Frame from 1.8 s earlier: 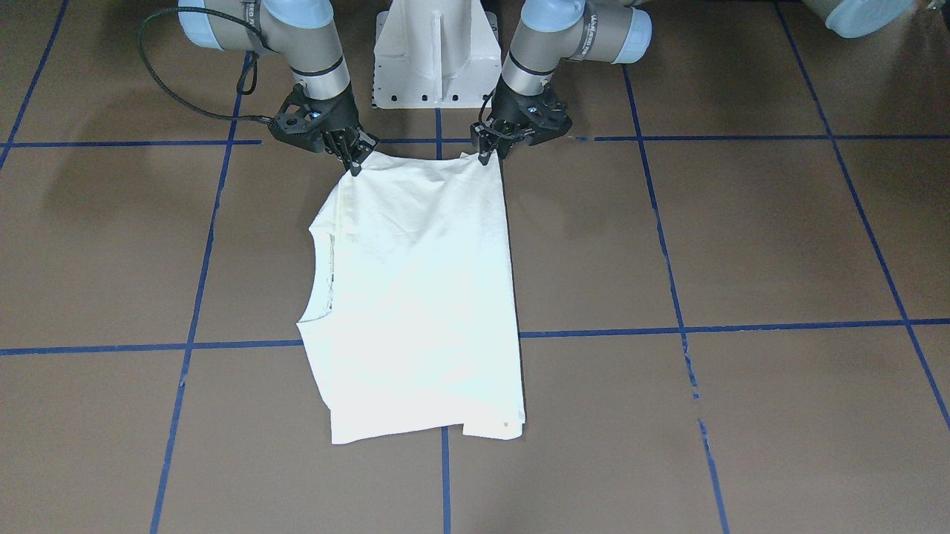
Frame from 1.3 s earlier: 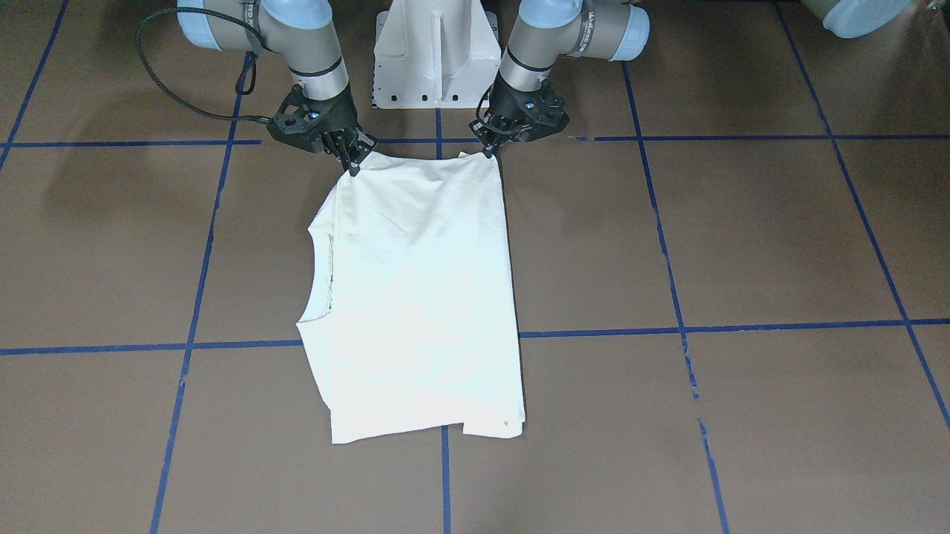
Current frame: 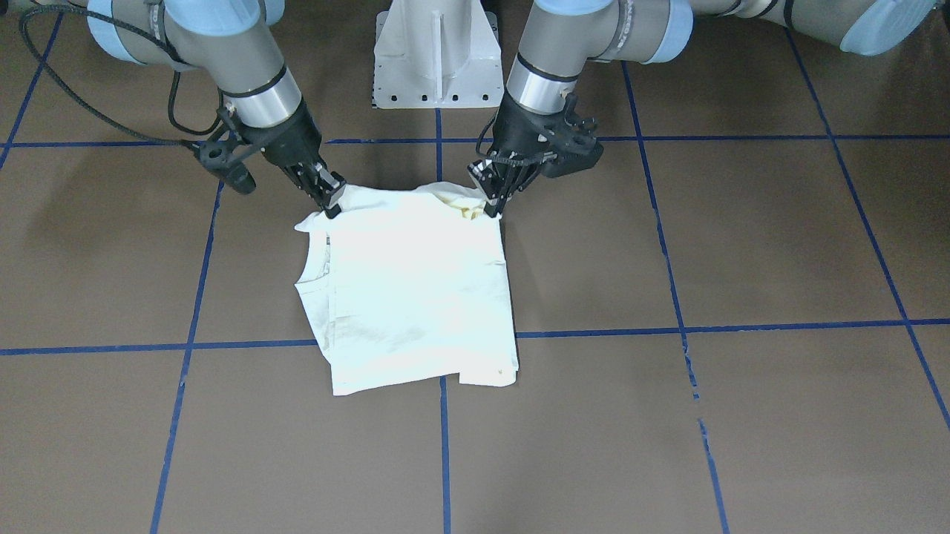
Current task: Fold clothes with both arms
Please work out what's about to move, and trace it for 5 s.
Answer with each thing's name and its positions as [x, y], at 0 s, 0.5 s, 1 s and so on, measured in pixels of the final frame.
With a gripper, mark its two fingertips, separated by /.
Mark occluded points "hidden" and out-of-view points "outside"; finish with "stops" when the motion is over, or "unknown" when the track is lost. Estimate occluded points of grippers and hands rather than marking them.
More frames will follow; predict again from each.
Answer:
white t-shirt: [411, 286] [411, 299] [412, 309] [413, 313] [415, 318] [416, 322] [416, 322] [416, 322] [416, 322] [414, 321] [410, 315]
robot's left gripper: [490, 216]/[490, 216] [491, 268]/[490, 269] [499, 290]/[498, 291] [503, 303]/[502, 303] [509, 322]/[508, 322] [516, 348]/[515, 349] [527, 326]/[507, 330] [509, 291]/[509, 291] [488, 271]/[488, 271] [484, 264]/[484, 264] [472, 229]/[472, 229]
robot's right gripper: [335, 216]/[333, 215] [345, 281]/[343, 280] [341, 309]/[339, 308] [346, 329]/[344, 327] [347, 337]/[345, 335] stops

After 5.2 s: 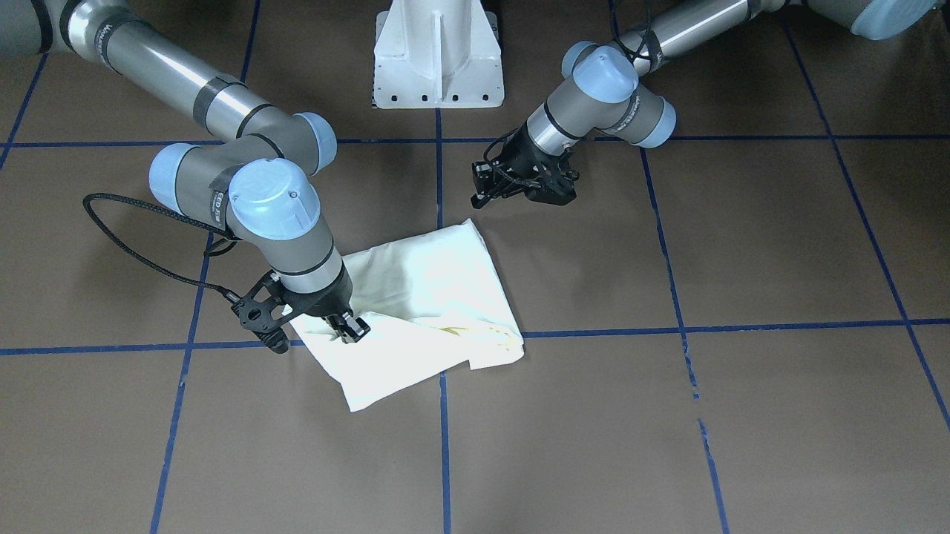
white t-shirt: [408, 311] [408, 311] [408, 311] [408, 311] [397, 330] [385, 350] stops
robot's left gripper: [473, 209]/[472, 209] [474, 212]/[474, 212] [464, 236]/[464, 236] [465, 241]/[464, 241] [469, 245]/[469, 245] [468, 248]/[468, 248] [447, 284]/[447, 284] [454, 305]/[454, 305] [469, 305]/[469, 305] [480, 299]/[480, 299] [538, 308]/[538, 308]
robot's right gripper: [349, 341]/[346, 338] [351, 351]/[321, 329] [386, 319]/[354, 301] [387, 315]/[384, 314] [376, 371]/[376, 371] [346, 408]/[346, 408] [347, 414]/[347, 414] [342, 417]/[342, 417] [322, 429]/[322, 429] [249, 455]/[249, 455] [154, 415]/[154, 415]

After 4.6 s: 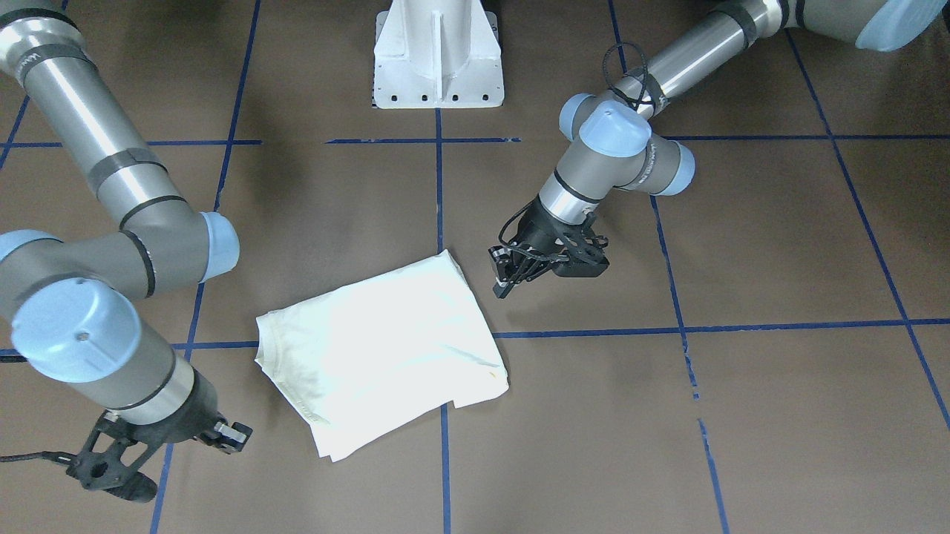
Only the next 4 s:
robot's left gripper: [494, 298]/[493, 298] [563, 312]/[563, 312] [732, 305]/[732, 305] [940, 276]/[939, 276] outside outside stops
robot's right gripper: [232, 451]/[232, 451] [117, 398]/[117, 398] outside outside outside outside outside outside outside

